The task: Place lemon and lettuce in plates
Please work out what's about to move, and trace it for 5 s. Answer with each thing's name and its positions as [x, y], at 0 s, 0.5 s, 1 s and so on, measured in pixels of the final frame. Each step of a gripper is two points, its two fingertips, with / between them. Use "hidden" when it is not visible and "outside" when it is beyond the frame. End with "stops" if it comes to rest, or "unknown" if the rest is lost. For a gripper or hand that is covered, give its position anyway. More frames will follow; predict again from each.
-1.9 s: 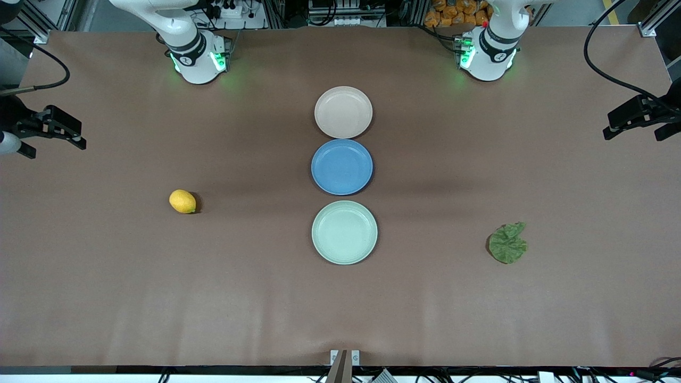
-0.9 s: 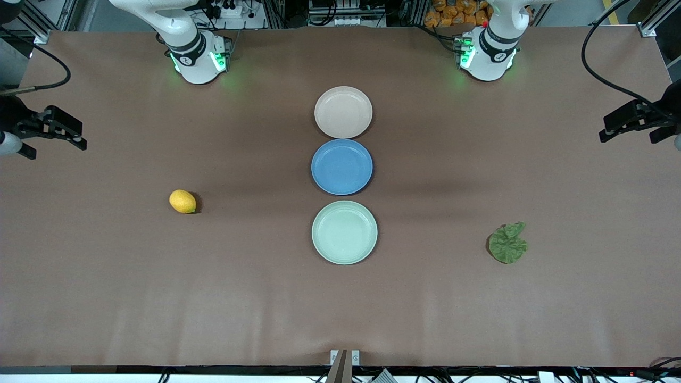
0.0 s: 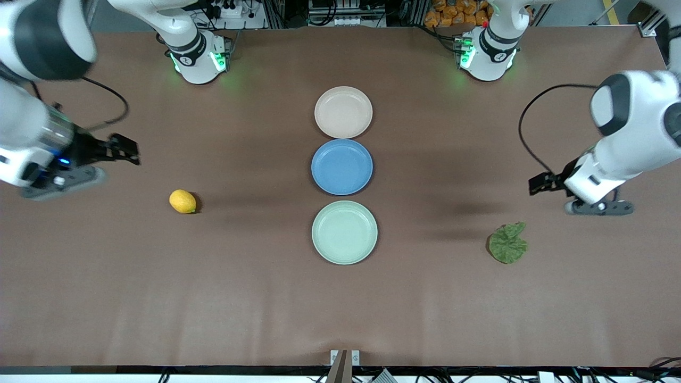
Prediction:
yellow lemon: [183, 201] [183, 201] [183, 201] [184, 201] [184, 202] [185, 202] [186, 202] [188, 198] [196, 186] [219, 169] [255, 152]
green lettuce leaf: [508, 244] [508, 244] [507, 244] [506, 247] [506, 250] [504, 253] [502, 257] [488, 257] [434, 247] [387, 234] [353, 229]
robot's left gripper: [531, 194]/[564, 195] [512, 218]/[542, 219] [497, 230]/[526, 231] [495, 234]/[520, 235] [496, 236]/[514, 236] [506, 243]/[507, 243] [508, 244]/[509, 245] [490, 245]/[491, 245] [436, 232]/[437, 232] [385, 210]/[386, 210] [351, 213]/[352, 213]
robot's right gripper: [100, 174]/[139, 162] [156, 188]/[188, 176] [164, 191]/[193, 177] [163, 194]/[190, 180] [168, 201]/[193, 187] [173, 205]/[197, 191] [178, 205]/[195, 194] [178, 201]/[195, 190] [186, 188]/[204, 178] [204, 172]/[223, 164] [240, 149]/[261, 145]

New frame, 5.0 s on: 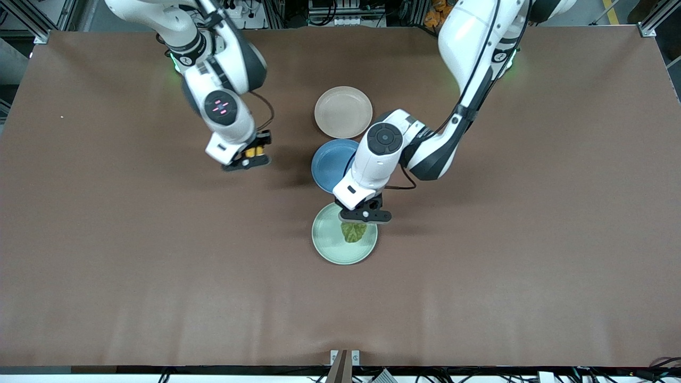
yellow lemon: [254, 152] [280, 137] [299, 130] [320, 124] [342, 117] stops
robot's left gripper: [352, 213]/[352, 213] [345, 221]/[347, 221] [338, 226]/[360, 225] [371, 237]/[403, 232] [430, 230]/[466, 225] [493, 201]/[534, 202] [536, 175]/[580, 173] [558, 156]/[603, 153] [558, 154]/[602, 150] [561, 159]/[603, 155] [565, 154]/[609, 151]
robot's right gripper: [240, 149]/[261, 145] [267, 131]/[288, 130] [292, 121]/[312, 123] [321, 115]/[340, 118] [335, 113]/[353, 115] [335, 106]/[360, 112] [319, 110]/[345, 116] [280, 134]/[308, 138] [229, 162]/[259, 163] [206, 172]/[236, 172] [193, 178]/[222, 177]

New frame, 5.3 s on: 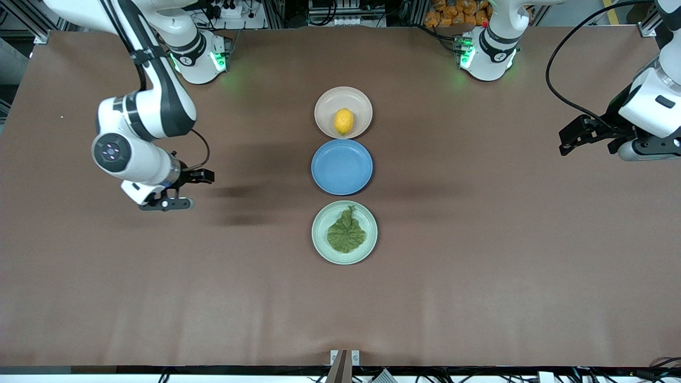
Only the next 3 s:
robot's right gripper: [180, 182]/[210, 180] [147, 180]/[181, 176] [107, 162]/[146, 159] [61, 145]/[106, 142] [35, 137]/[83, 132] [26, 136]/[73, 130] [28, 135]/[74, 129]

